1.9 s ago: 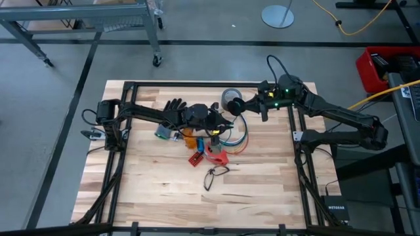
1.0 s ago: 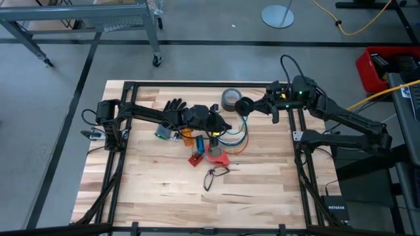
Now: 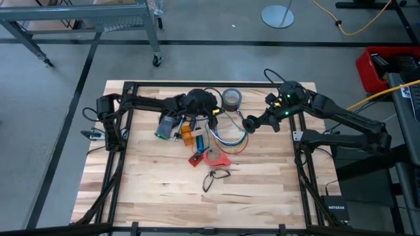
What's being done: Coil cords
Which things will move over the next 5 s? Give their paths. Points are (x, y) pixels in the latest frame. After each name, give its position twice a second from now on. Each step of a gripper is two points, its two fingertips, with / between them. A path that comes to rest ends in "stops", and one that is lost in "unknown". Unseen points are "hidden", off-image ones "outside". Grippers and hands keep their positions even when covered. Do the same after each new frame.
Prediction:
black cord spool: (251, 124) (245, 123) (239, 123) (235, 125) (235, 119) (230, 118) (228, 109) (229, 106) (229, 103) (232, 97) (235, 94)
green cord: (227, 124) (223, 120) (219, 117) (220, 113) (221, 109) (220, 106) (221, 107) (223, 106) (225, 105) (227, 104) (230, 105)
robot's left gripper: (225, 111)/(225, 111) (223, 107)/(223, 107) (219, 103)/(219, 103) (224, 96)/(224, 96) (227, 95)/(227, 95) (229, 90)/(229, 90) (233, 94)/(233, 94) (237, 97)/(237, 97) (237, 105)/(237, 105) (233, 108)/(233, 108) (233, 109)/(233, 109)
robot's right gripper: (254, 124)/(254, 124) (245, 125)/(245, 125) (243, 123)/(243, 123) (238, 125)/(238, 124) (239, 117)/(239, 117) (234, 119)/(234, 118) (233, 111)/(233, 111) (231, 103)/(231, 103) (231, 99)/(232, 98) (236, 90)/(237, 90) (237, 92)/(237, 92)

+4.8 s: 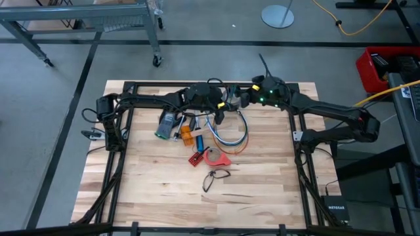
black cord spool: (234, 92) (237, 96) (241, 98) (247, 101) (251, 103) (252, 104) (253, 105) (253, 104) (253, 104) (252, 104) (255, 109)
green cord: (228, 103) (232, 107) (238, 111) (244, 116) (248, 119) stops
robot's left gripper: (233, 109)/(233, 109) (234, 113)/(234, 114) (233, 116)/(234, 118) (227, 121)/(228, 124) (234, 122)/(235, 125) (242, 128)/(242, 132) (243, 122)/(244, 128) (245, 123)/(246, 130) (246, 123)/(247, 128) (246, 124)/(246, 128) (242, 127)/(243, 128)
robot's right gripper: (237, 90)/(237, 90) (241, 95)/(241, 95) (245, 100)/(245, 100) (252, 102)/(252, 102) (256, 103)/(256, 103) (257, 103)/(257, 102) (257, 105)/(257, 104) (257, 104)/(257, 104) (257, 101)/(257, 101) (254, 101)/(254, 101) (259, 110)/(259, 110)

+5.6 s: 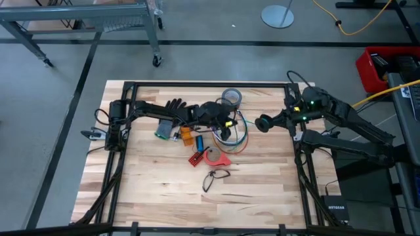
black cord spool: (264, 123) (255, 124) (246, 117) (240, 107) (240, 105) (241, 105) (241, 104) (244, 104) (251, 109) (254, 118) (248, 120)
green cord: (247, 125) (244, 125) (241, 122) (239, 116) (239, 114) (240, 113) (240, 112) (242, 110) (246, 113) (247, 118) (243, 118)
robot's left gripper: (238, 123)/(238, 123) (238, 116)/(238, 116) (239, 115)/(239, 115) (241, 123)/(241, 123) (238, 128)/(238, 128) (240, 121)/(240, 122) (241, 122)/(242, 124) (240, 123)/(240, 125) (239, 124)/(240, 124) (238, 119)/(238, 120) (237, 113)/(237, 113)
robot's right gripper: (267, 123)/(267, 123) (260, 123)/(260, 123) (252, 118)/(252, 118) (239, 107)/(240, 107) (238, 103)/(239, 102) (246, 104)/(246, 104) (244, 103)/(244, 103) (248, 103)/(248, 102) (255, 106)/(255, 106) (261, 119)/(262, 119) (257, 121)/(257, 121)

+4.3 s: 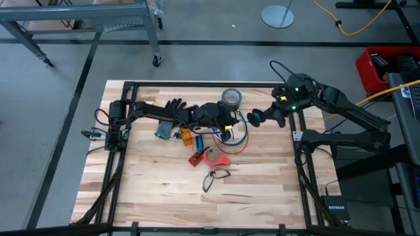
black cord spool: (255, 118) (250, 119) (245, 121) (242, 116) (239, 108) (235, 105) (235, 105) (236, 106) (236, 106) (230, 102) (224, 90)
green cord: (248, 117) (244, 118) (240, 119) (238, 117) (237, 111) (234, 109) (234, 106) (234, 107) (234, 107) (230, 102) (226, 94)
robot's left gripper: (239, 121)/(239, 121) (238, 116)/(238, 116) (236, 111)/(236, 111) (237, 113)/(237, 113) (237, 113)/(237, 113) (241, 113)/(241, 113) (240, 116)/(240, 116) (239, 113)/(239, 117) (234, 118)/(235, 120) (234, 125)/(234, 125) (232, 127)/(232, 127)
robot's right gripper: (259, 117)/(259, 117) (260, 121)/(260, 120) (250, 121)/(250, 121) (247, 115)/(247, 115) (244, 105)/(244, 104) (236, 102)/(237, 102) (236, 101)/(237, 101) (237, 104)/(238, 104) (239, 104)/(239, 104) (235, 101)/(235, 100) (229, 89)/(229, 89)

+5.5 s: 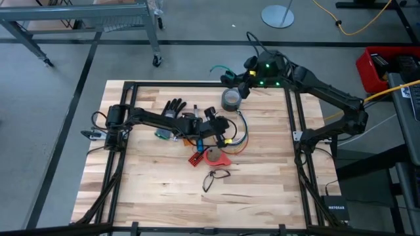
black cord spool: (228, 79) (233, 85) (236, 90) (237, 91) (237, 93) (237, 93) (237, 93) (237, 90) (228, 81) (230, 90) (231, 100)
green cord: (224, 71) (227, 77) (230, 82) (230, 84) (231, 86) (232, 86) (232, 86) (233, 86) (230, 84) (231, 92) (231, 100)
robot's left gripper: (228, 124)/(228, 124) (227, 110)/(227, 110) (226, 110)/(226, 114) (229, 96)/(231, 101) (224, 84)/(226, 89) (222, 77)/(224, 82) (222, 76)/(222, 77) (224, 81)/(224, 81) (229, 95)/(229, 95) (222, 100)/(222, 100) (219, 99)/(219, 99)
robot's right gripper: (234, 78)/(234, 78) (240, 83)/(240, 83) (243, 89)/(243, 89) (244, 90)/(244, 90) (243, 91)/(243, 91) (243, 91)/(243, 91) (243, 91)/(243, 91) (243, 87)/(243, 87) (234, 79)/(234, 79) (229, 85)/(229, 85) (238, 102)/(238, 102)

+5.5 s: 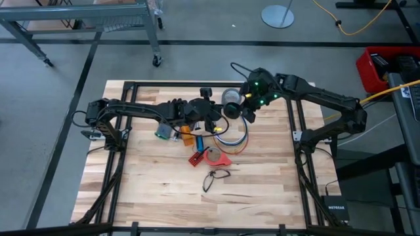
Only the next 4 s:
black cord spool: (232, 110) (232, 122) (231, 134) stops
green cord: (232, 108) (230, 120) (229, 132) stops
robot's left gripper: (223, 105)/(223, 105) (223, 120)/(223, 120) (224, 130)/(224, 130) (225, 130)/(225, 130) (224, 126)/(224, 126) (216, 123)/(216, 123) (216, 121)/(216, 121) (215, 116)/(215, 122) (217, 122)/(217, 125)
robot's right gripper: (237, 110)/(237, 110) (240, 117)/(240, 117) (237, 133)/(237, 133) stops

